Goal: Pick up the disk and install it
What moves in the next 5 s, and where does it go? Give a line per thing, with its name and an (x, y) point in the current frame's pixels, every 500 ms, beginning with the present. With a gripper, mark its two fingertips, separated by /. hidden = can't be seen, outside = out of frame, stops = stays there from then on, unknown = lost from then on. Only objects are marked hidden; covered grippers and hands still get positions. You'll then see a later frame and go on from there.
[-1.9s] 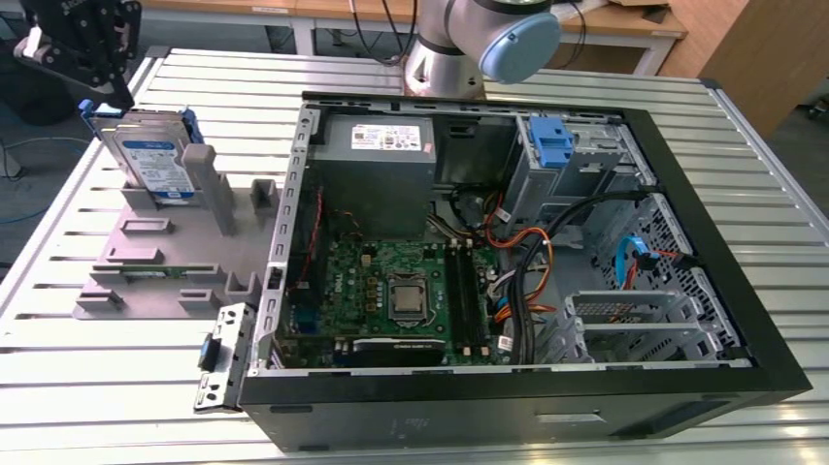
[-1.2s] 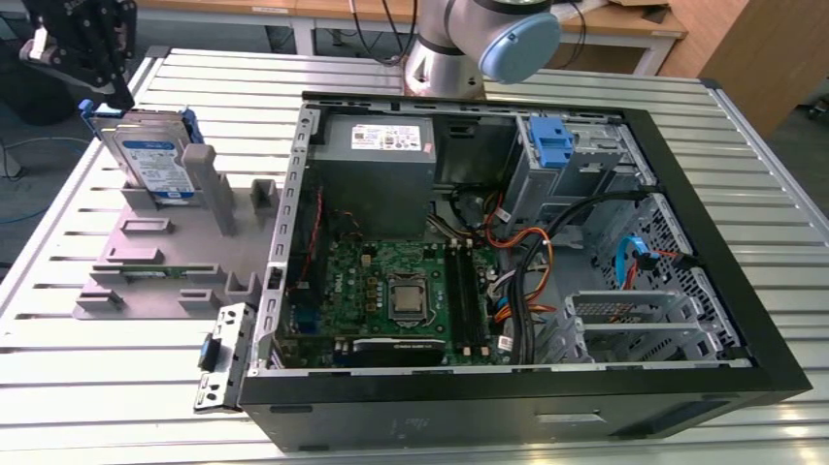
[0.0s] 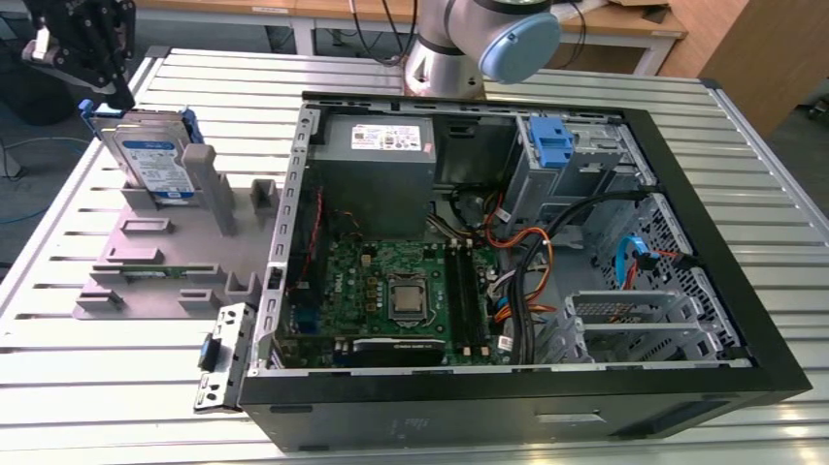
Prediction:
black robot gripper: (123, 108)/(128, 105) (124, 108)/(129, 104) (125, 107)/(130, 103) (126, 108)/(131, 104) (127, 108)/(132, 104) (128, 108)/(132, 104) (129, 108)/(133, 105) (126, 111)/(136, 101) (123, 113)/(138, 98) (119, 116)/(140, 94) (116, 118)/(142, 91)

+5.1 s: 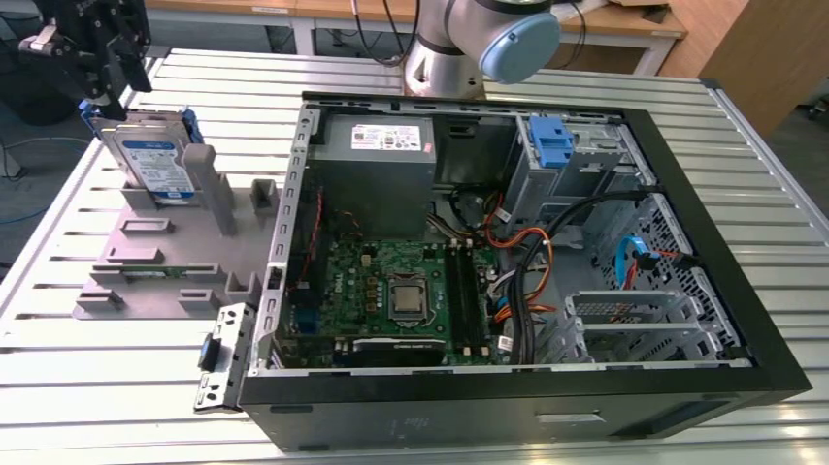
black robot gripper: (115, 119)/(143, 90) (118, 122)/(143, 93) (121, 124)/(144, 95) (125, 127)/(144, 98) (128, 130)/(145, 100) (131, 132)/(147, 104) (134, 136)/(149, 107) (135, 138)/(150, 109) (136, 139)/(150, 112) (138, 139)/(149, 115) (139, 139)/(149, 119)

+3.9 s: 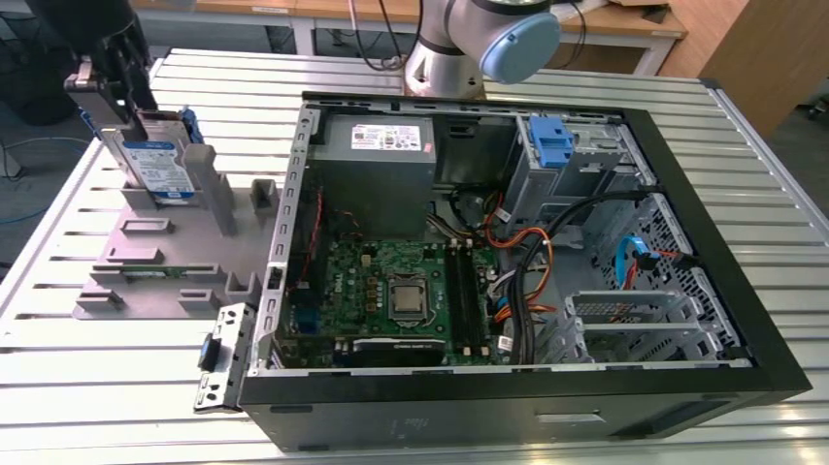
black robot gripper: (136, 139)/(150, 111) (137, 139)/(150, 115) (139, 139)/(149, 118) (140, 139)/(148, 122) stops

